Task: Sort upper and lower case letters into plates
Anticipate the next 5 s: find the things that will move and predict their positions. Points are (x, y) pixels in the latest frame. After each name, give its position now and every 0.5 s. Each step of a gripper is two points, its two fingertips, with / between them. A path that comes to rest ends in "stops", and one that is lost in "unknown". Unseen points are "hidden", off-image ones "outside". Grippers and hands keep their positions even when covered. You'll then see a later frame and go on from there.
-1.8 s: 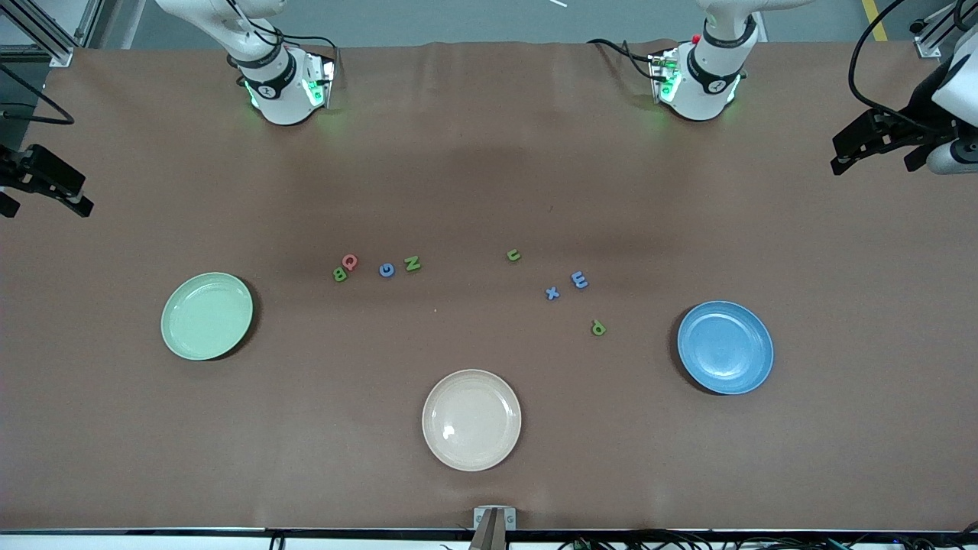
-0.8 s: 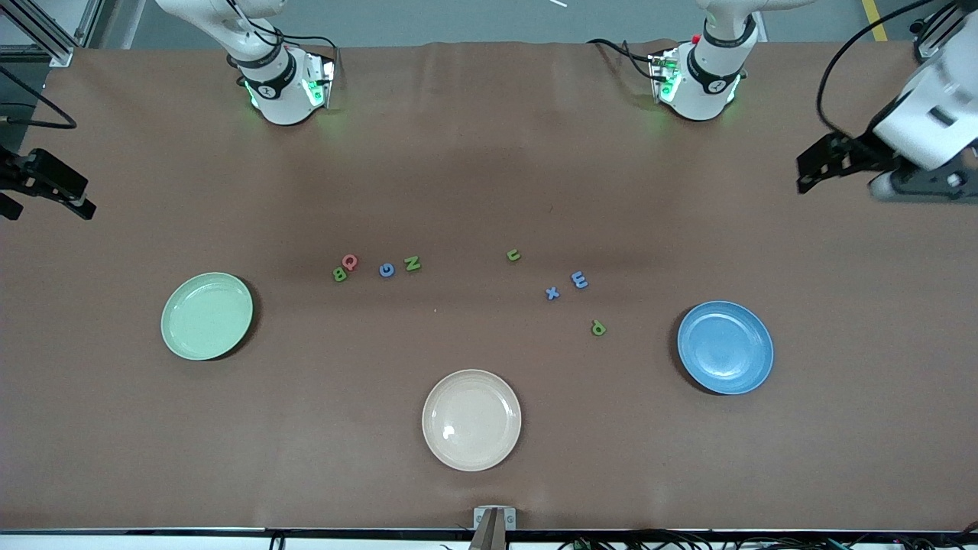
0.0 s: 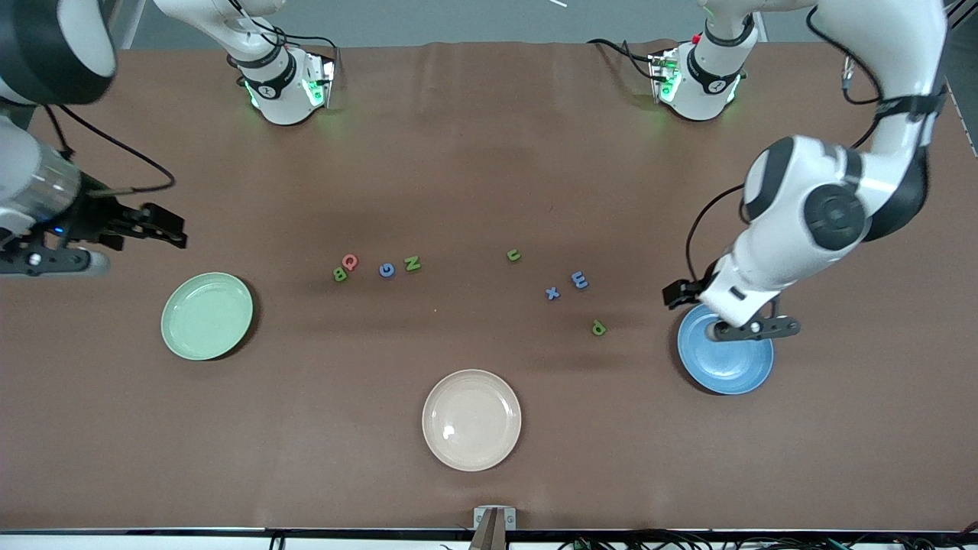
robot's left gripper: (674, 304)/(722, 301) (611, 329)/(652, 319) (591, 332)/(621, 321) (580, 333)/(606, 323) (583, 333)/(604, 325) (587, 334)/(604, 327) (630, 352)/(641, 347) (714, 349)/(726, 343) (736, 342)/(755, 333) (675, 332)/(710, 312) (603, 311)/(632, 293)
robot's right gripper: (122, 244)/(180, 242) (240, 252)/(283, 268) (300, 251)/(331, 275) (324, 254)/(352, 279) (328, 260)/(354, 284) (333, 269)/(354, 289) (337, 276)/(349, 287) (344, 278)/(354, 286) (286, 282)/(299, 289) (211, 297)/(225, 299) (213, 304)/(227, 305)

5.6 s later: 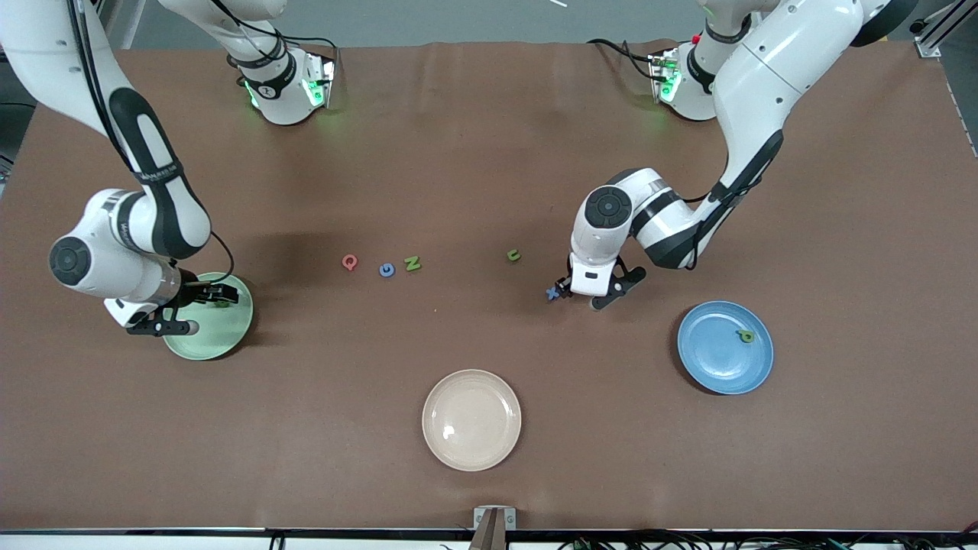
robot's left gripper: (568, 294)/(591, 277) (573, 288)/(588, 278) (583, 293)/(592, 287) (673, 334)/(683, 328) (717, 346)/(732, 335) (669, 348)/(699, 323) (568, 312)/(597, 287) (541, 302)/(566, 281) (538, 299)/(555, 285) (553, 306)/(560, 299) (639, 338)/(647, 331)
robot's right gripper: (205, 299)/(235, 298) (230, 266)/(271, 275) (303, 252)/(340, 268) (328, 258)/(362, 272) (331, 262)/(365, 272) (331, 260)/(365, 269) (343, 264)/(358, 267) (343, 263)/(358, 267) (291, 262)/(307, 264) (189, 301)/(205, 299) (183, 317)/(198, 314)

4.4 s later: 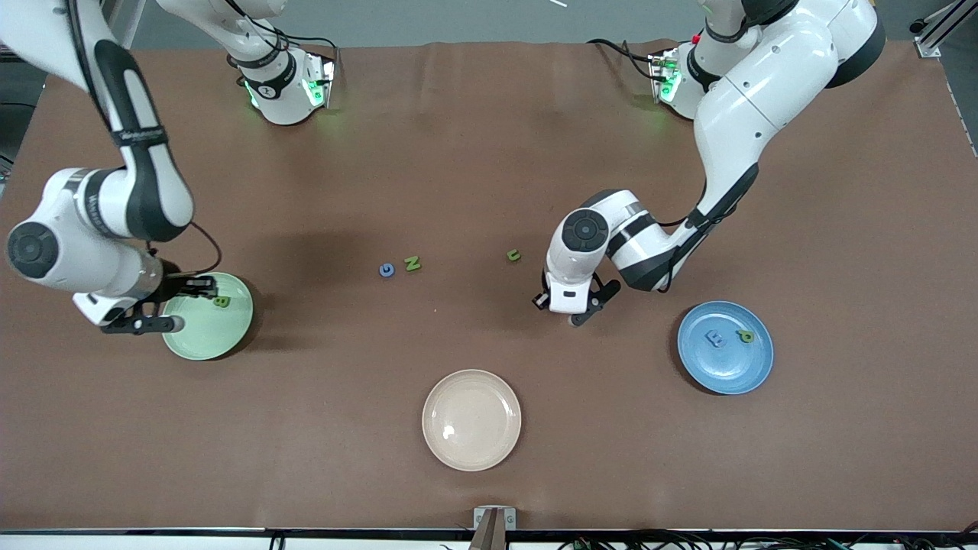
robot's left gripper: (548, 302)/(556, 295) (619, 335)/(627, 328) (713, 340)/(722, 334) (755, 342)/(764, 337) (740, 347)/(753, 340) (677, 340)/(712, 321) (590, 306)/(623, 285) (525, 277)/(556, 257) (506, 265)/(533, 248) (504, 265)/(525, 251) (509, 262)/(517, 256)
robot's right gripper: (199, 294)/(215, 293) (182, 317)/(197, 314) (186, 317)/(201, 314) (171, 313)/(206, 307) (206, 276)/(251, 277) (299, 256)/(341, 265) (339, 253)/(378, 263) (355, 254)/(392, 265) (362, 254)/(397, 265) (372, 261)/(400, 270) (377, 264)/(399, 271)

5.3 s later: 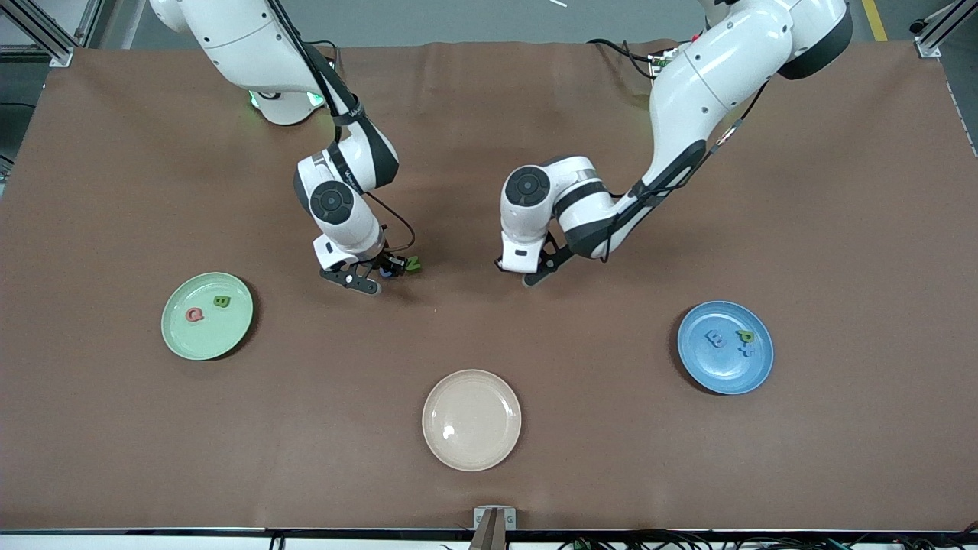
blue uppercase G: (387, 270) (387, 270) (387, 270) (387, 270) hidden hidden hidden hidden hidden (234, 319) (234, 319)
robot's left gripper: (515, 267)/(524, 261) (590, 327)/(599, 319) (689, 358)/(699, 352) (719, 364)/(741, 350) (736, 372)/(779, 356) (775, 346)/(832, 336) (776, 305)/(838, 295) (807, 243)/(873, 235) (835, 187)/(902, 183) (826, 176)/(891, 173) (822, 176)/(887, 174)
robot's right gripper: (375, 265)/(397, 272) (376, 267)/(395, 273) (377, 267)/(396, 273) (381, 268)/(394, 273) (372, 260)/(386, 265) (280, 275)/(296, 277) (215, 306)/(230, 305) (220, 322)/(234, 320) (224, 320)/(238, 318) (216, 318)/(247, 313) (258, 279)/(302, 265)

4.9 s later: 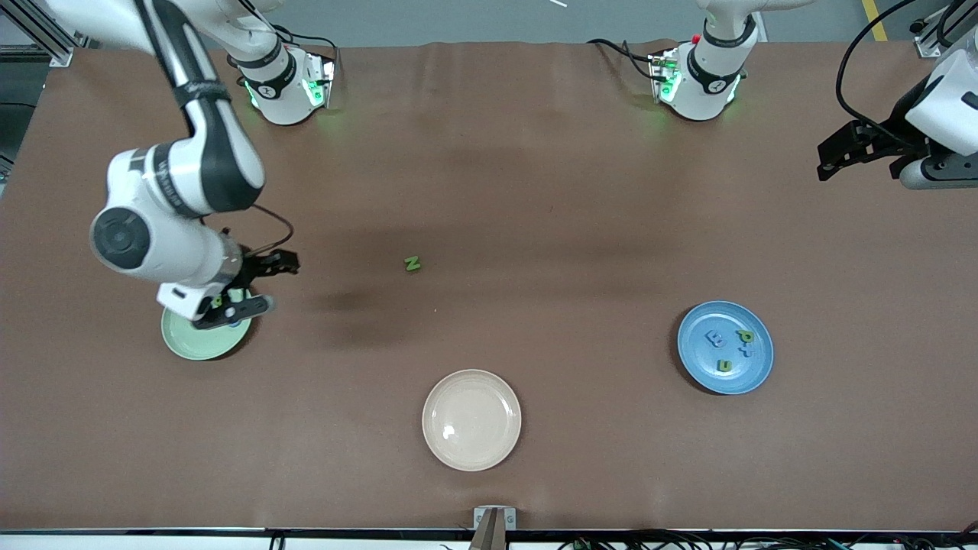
green uppercase N: (413, 263) (413, 263) hidden hidden hidden hidden hidden (353, 275) (283, 295) (205, 319) (205, 332)
robot's left gripper: (822, 176)/(887, 174) (821, 176)/(887, 174) (820, 177)/(885, 174) (817, 177)/(882, 175) (812, 177)/(877, 175) (810, 177)/(874, 176) stops
robot's right gripper: (250, 283)/(294, 269) (330, 259)/(373, 245) (383, 260)/(423, 248) (397, 260)/(435, 250) (399, 262)/(436, 253) (403, 266)/(432, 260) (409, 266)/(425, 263) (387, 270)/(401, 268) (274, 296)/(290, 293) (191, 323)/(207, 318) (194, 337)/(208, 332)

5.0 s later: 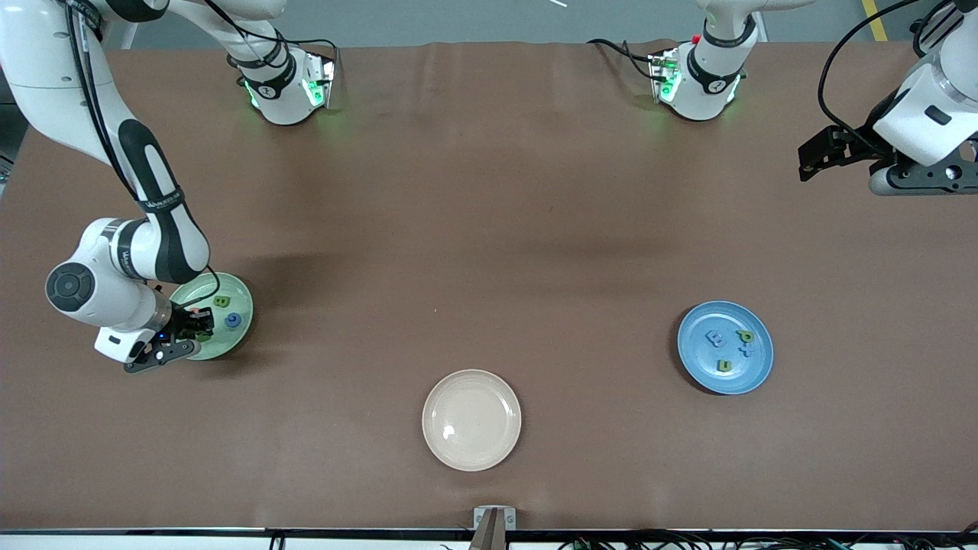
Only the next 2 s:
green uppercase N: (205, 333) (231, 334) stops
robot's right gripper: (194, 337)/(208, 332) (195, 340)/(213, 333) (162, 307)/(206, 300) (110, 232)/(162, 233) (50, 199)/(114, 202)

